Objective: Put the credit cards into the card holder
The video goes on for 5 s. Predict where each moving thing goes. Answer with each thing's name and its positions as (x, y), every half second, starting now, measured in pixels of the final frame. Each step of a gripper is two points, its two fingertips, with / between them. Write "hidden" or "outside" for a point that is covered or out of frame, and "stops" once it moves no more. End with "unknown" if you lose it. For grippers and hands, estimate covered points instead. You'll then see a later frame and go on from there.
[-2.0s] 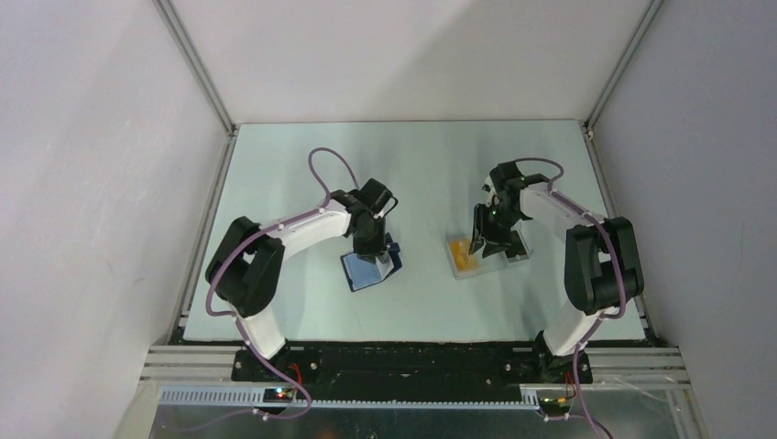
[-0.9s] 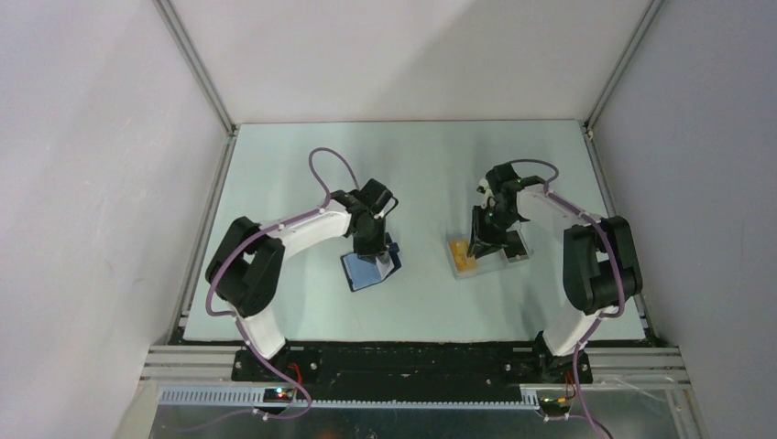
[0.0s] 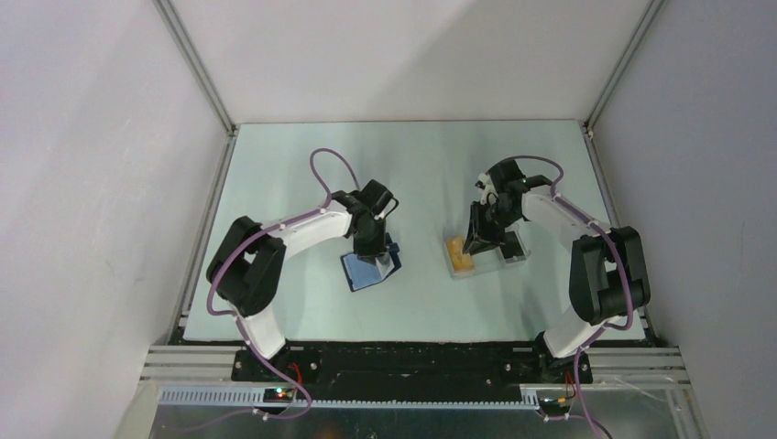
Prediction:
clear plastic tray: (486, 252) (480, 253) (471, 253) stops
orange credit card: (460, 255) (452, 255) (443, 255) (441, 255) (441, 254) (439, 253) (438, 243) (423, 239) (388, 247) (373, 253) (381, 253)
black card: (511, 245) (504, 246) (494, 249) stops
robot's left gripper: (376, 262)/(383, 262) (376, 263)/(383, 262) (377, 263)/(383, 262) (375, 265)/(381, 265) (375, 265)/(381, 265) (375, 265)/(381, 265) (375, 264)/(382, 264) (376, 256)/(382, 255) (362, 258)/(368, 256) (354, 260)/(362, 257) (364, 259)/(379, 255)
robot's right gripper: (464, 252)/(468, 253) (457, 252)/(462, 254) (446, 252)/(450, 253) (434, 252)/(438, 254) (437, 252)/(439, 252) (438, 251)/(438, 251) (441, 246)/(441, 246) (426, 236)/(426, 236) (391, 246)/(391, 246) (374, 252)/(374, 252) (383, 250)/(383, 250)

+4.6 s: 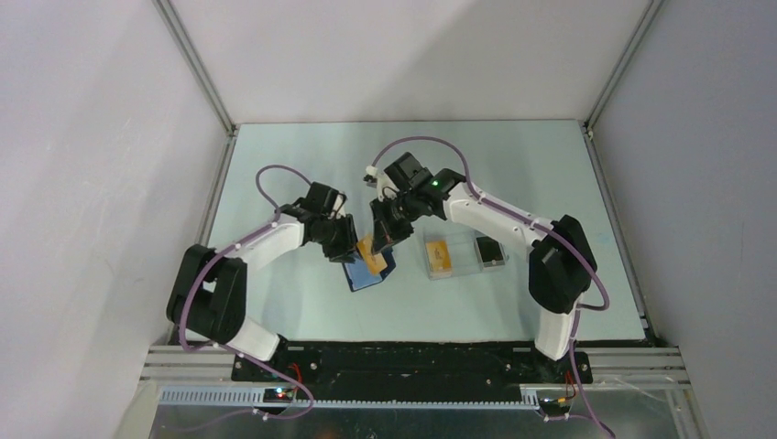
orange credit card: (371, 253) (383, 253) (391, 256) (392, 261) (382, 251) (379, 249) (382, 251) (385, 254) stops
robot's left gripper: (355, 260)/(364, 257) (364, 259)/(380, 254) (366, 259)/(385, 251) (358, 258)/(379, 251) (340, 261)/(362, 256) (328, 270)/(349, 266) (339, 269)/(352, 266) (340, 260)/(355, 258) stops
robot's right gripper: (374, 252)/(374, 252) (385, 249)/(385, 249) (393, 254)/(393, 254) (395, 260)/(395, 260) (384, 246)/(384, 246) (382, 246)/(382, 246) (384, 251)/(384, 251) (388, 252)/(388, 252) (392, 260)/(392, 260) (387, 260)/(387, 260) (384, 256)/(384, 256)

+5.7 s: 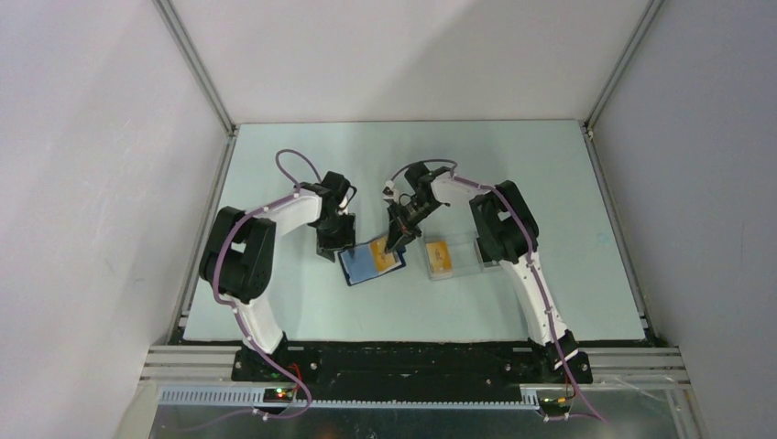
robot's left gripper: (335, 259)/(352, 257) (335, 259)/(352, 257) (336, 261)/(347, 259) (327, 261)/(340, 258) stops

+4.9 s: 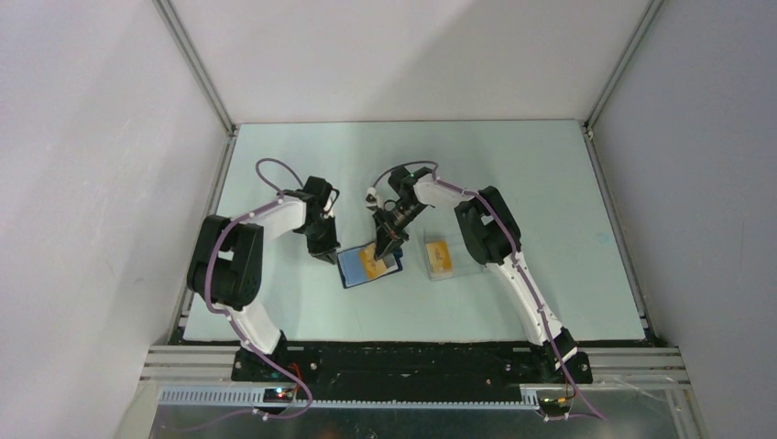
orange credit card: (373, 261) (369, 260) (366, 260) (363, 260) (361, 262) (360, 264) (359, 267) (355, 266) stops
robot's right gripper: (376, 260)/(376, 260) (375, 254)/(375, 254) (373, 256)/(373, 256) (364, 258)/(372, 259) (360, 258)/(372, 258) (355, 261)/(368, 261) (355, 264)/(367, 267) (352, 258)/(362, 261) (350, 257)/(363, 260) (353, 263)/(365, 265) (355, 266)/(362, 267)

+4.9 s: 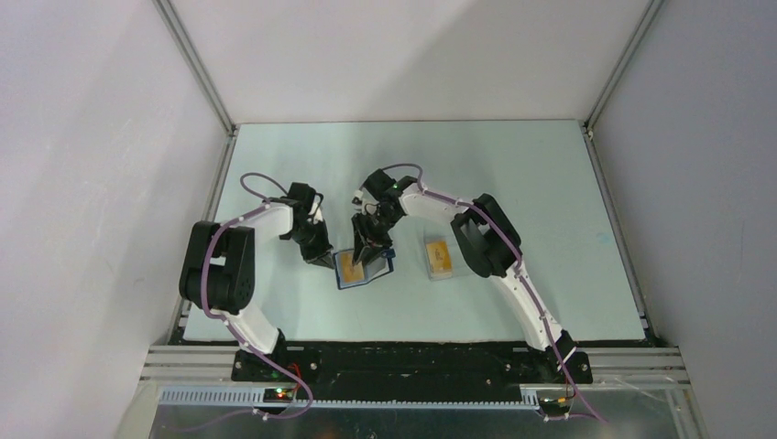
orange credit card: (352, 267) (354, 267) (355, 267) (356, 267) (358, 266) (358, 266) (361, 264) (365, 263) (369, 263) (375, 262) (380, 262)
robot's left gripper: (334, 266)/(334, 266) (335, 266)/(335, 266) (336, 264)/(336, 264) (341, 252)/(343, 252) (348, 258)/(351, 256) (345, 259)/(352, 255) (349, 261)/(354, 258) (352, 256)/(356, 254) (358, 253)/(363, 251) (369, 252)/(374, 250) (364, 253)/(368, 252)
robot's right gripper: (354, 265)/(362, 266) (353, 267)/(365, 268) (362, 267)/(375, 265) (380, 268)/(381, 268) (385, 271)/(385, 271) (386, 272)/(386, 272) (386, 272)/(386, 272) (386, 272)/(386, 272) (387, 269)/(387, 269) (385, 267)/(385, 267) (391, 253)/(391, 253)

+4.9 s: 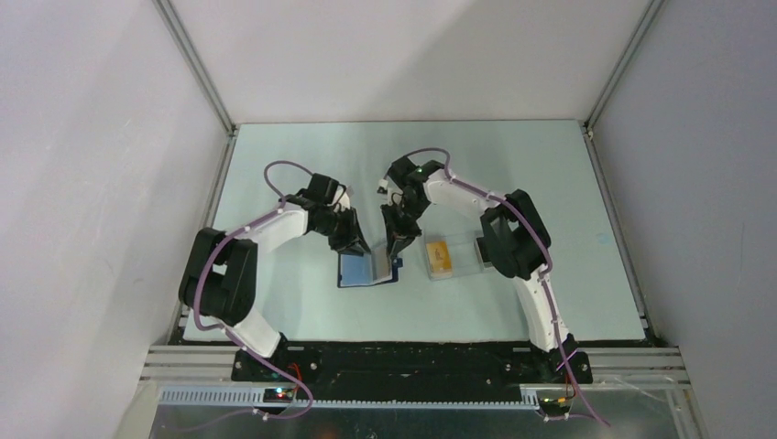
robot's left gripper: (366, 253)/(370, 252) (347, 257)/(352, 256) (336, 258)/(343, 257) (341, 231)/(349, 229) (364, 235)/(372, 232) (402, 234)/(411, 232) (413, 242)/(422, 240) (416, 247)/(424, 245) stops
robot's right gripper: (389, 256)/(390, 256) (386, 251)/(386, 251) (379, 267)/(380, 267) (384, 243)/(392, 242) (453, 241)/(467, 245) (448, 252)/(457, 254) (445, 256)/(446, 256) (443, 255)/(446, 255) (436, 256)/(446, 256) (432, 255)/(441, 256) (439, 250)/(449, 251)

